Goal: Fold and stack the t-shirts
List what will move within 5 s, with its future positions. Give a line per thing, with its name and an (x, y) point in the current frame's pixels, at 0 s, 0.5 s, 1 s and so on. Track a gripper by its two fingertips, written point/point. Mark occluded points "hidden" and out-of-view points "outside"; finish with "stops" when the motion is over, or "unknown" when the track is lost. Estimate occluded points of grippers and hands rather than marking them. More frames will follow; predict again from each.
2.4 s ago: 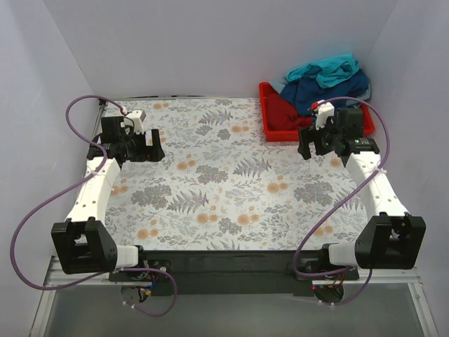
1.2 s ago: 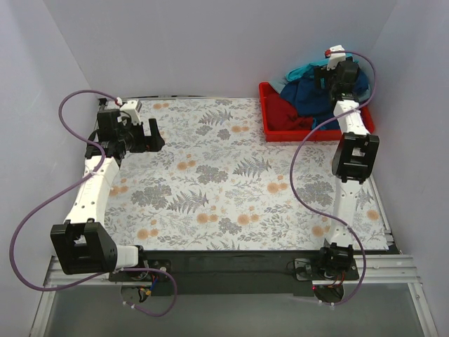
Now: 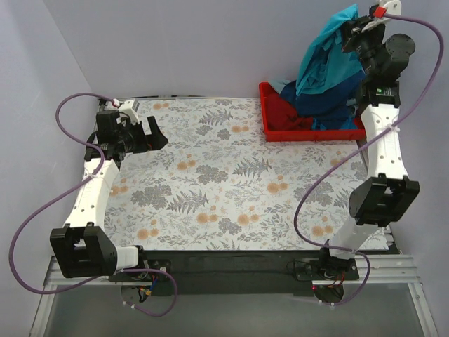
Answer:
teal t-shirt: (328, 58) (270, 122) (217, 177) (217, 177) (217, 177) (217, 181) (217, 184) (224, 185) stops
robot's left gripper: (155, 148)/(168, 130) (155, 140)/(167, 122) (172, 164)/(187, 153) (179, 177)/(188, 172) (173, 176)/(180, 171) (178, 171)/(178, 171) (153, 170)/(153, 170) (143, 182)/(143, 182) (148, 184)/(159, 177) (191, 203)/(200, 204) (202, 211)/(210, 218)
robot's right gripper: (344, 16)/(344, 16) (267, 87)/(270, 83) (254, 169)/(265, 157) (233, 172)/(241, 160) (204, 187)/(210, 174) (216, 179)/(216, 179) (276, 165)/(276, 165) (306, 199)/(306, 199) (294, 188)/(301, 174) (264, 215)/(266, 203) (257, 218)/(260, 206)

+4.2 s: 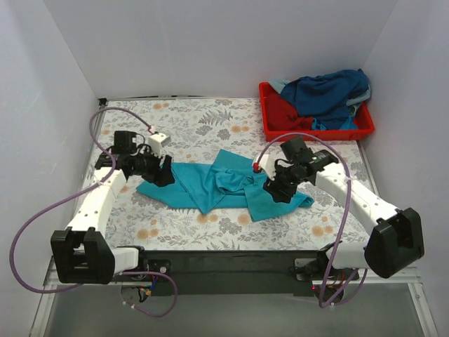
teal t-shirt: (226, 187) (225, 186) (225, 186) (224, 185) (225, 186) (226, 187) (226, 175) (207, 154) (198, 131) (189, 70) (190, 101)
robot's left gripper: (169, 181)/(179, 178) (197, 211)/(205, 216) (204, 215)/(211, 223) (207, 218)/(207, 218) (208, 219)/(208, 219) (197, 198)/(197, 198) (168, 150)/(168, 150) (127, 117)/(127, 117) (118, 69)/(118, 69) (72, 3)/(72, 3) (126, 131)/(126, 131)
robot's right gripper: (274, 199)/(278, 187) (263, 217)/(266, 205) (257, 219)/(260, 208) (257, 221)/(261, 209) (252, 223)/(256, 211) (256, 206)/(256, 206) (271, 130)/(271, 130) (287, 97)/(287, 97) (259, 50)/(259, 50) outside (254, 115)/(254, 115)

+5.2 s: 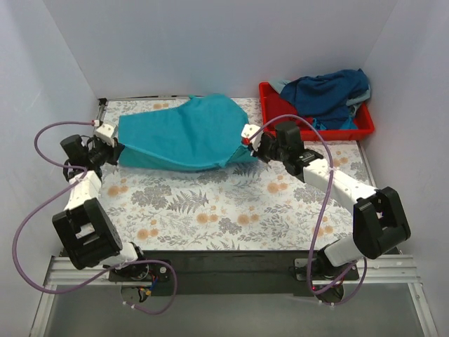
teal t-shirt: (187, 135) (189, 159) (189, 160) (191, 157) (191, 155) (191, 155) (191, 155) (191, 155) (191, 155) (190, 161) (190, 165)
robot's left gripper: (130, 148)/(130, 148) (139, 206)/(139, 206) (131, 210)/(131, 210) (125, 201)/(125, 201) (125, 186)/(125, 186) (124, 183)/(124, 183) (124, 184)/(127, 182) (119, 197)/(127, 188) (124, 204)/(132, 196) (124, 205)/(124, 205) (110, 195)/(119, 190)
robot's right gripper: (251, 146)/(251, 146) (255, 197)/(255, 197) (255, 196)/(255, 196) (252, 167)/(252, 167) (247, 153)/(247, 153) (243, 149)/(243, 149) (242, 151)/(244, 143) (254, 164)/(260, 156) (257, 176)/(260, 173) (258, 182)/(258, 182) (254, 184)/(261, 177)

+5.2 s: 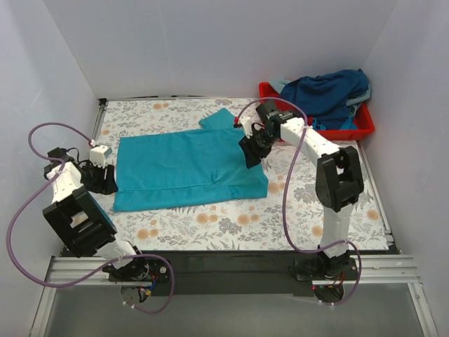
robot's left gripper: (115, 190)/(123, 186) (122, 184)/(129, 180) (122, 182)/(129, 179) (124, 185)/(130, 183) (124, 192)/(130, 191) (127, 192)/(127, 192) (127, 187)/(127, 187) (125, 182)/(125, 182) (124, 176)/(124, 176) stops
robot's right gripper: (247, 167)/(253, 160) (241, 164)/(246, 159) (238, 165)/(241, 162) (239, 164)/(239, 164) (238, 164)/(238, 164) (238, 164)/(238, 164) (239, 159)/(239, 159) (240, 156)/(240, 156) (238, 152)/(238, 152) (237, 145)/(237, 145) (238, 147)/(238, 147)

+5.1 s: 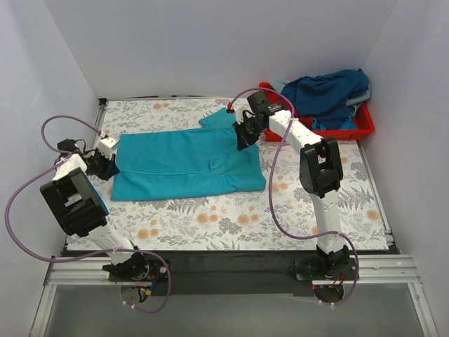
teal t-shirt: (191, 161) (191, 161) (191, 161) (191, 161) (191, 162) (191, 167) stops
robot's left gripper: (124, 173)/(124, 173) (125, 178)/(125, 178) (115, 180)/(123, 176) (118, 200)/(128, 191) (121, 197)/(122, 196) (120, 202)/(120, 202) (107, 161)/(118, 153) (122, 150)/(131, 142) (122, 153)/(132, 145) (120, 150)/(130, 141) (121, 144)/(129, 136)
robot's right gripper: (238, 147)/(238, 147) (238, 147)/(238, 147) (243, 153)/(250, 148) (255, 176)/(261, 173) (259, 184)/(259, 184) (260, 194)/(261, 193) (246, 121)/(254, 114) (236, 124)/(246, 119) (234, 122)/(242, 117) (231, 126)/(237, 122) (233, 124)/(233, 124)

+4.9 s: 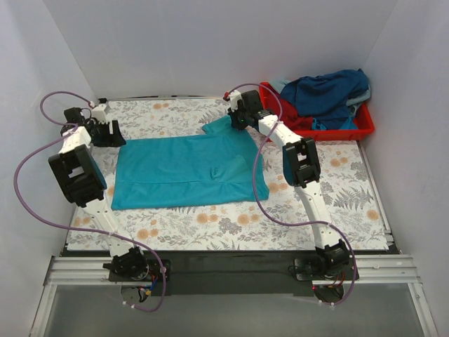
teal t-shirt: (191, 168) (191, 168) (191, 169) (191, 169) (191, 170) (192, 172) (193, 178) (192, 182) (192, 182) (191, 176) (190, 178)
robot's left gripper: (120, 145)/(129, 137) (124, 140)/(130, 136) (132, 140)/(133, 140) (134, 142)/(134, 142) (125, 142)/(125, 142) (123, 151)/(123, 151) (122, 161)/(122, 161) (124, 172)/(124, 172) (122, 167)/(122, 167) (124, 146)/(124, 146) (121, 149)/(121, 149)
robot's right gripper: (233, 124)/(233, 124) (234, 125)/(234, 125) (234, 126)/(234, 126) (235, 123)/(235, 123) (238, 122)/(238, 122) (243, 128)/(243, 128) (245, 142)/(245, 142) (247, 162)/(247, 162) (245, 158)/(245, 158) (244, 143)/(244, 143) (244, 151)/(244, 151)

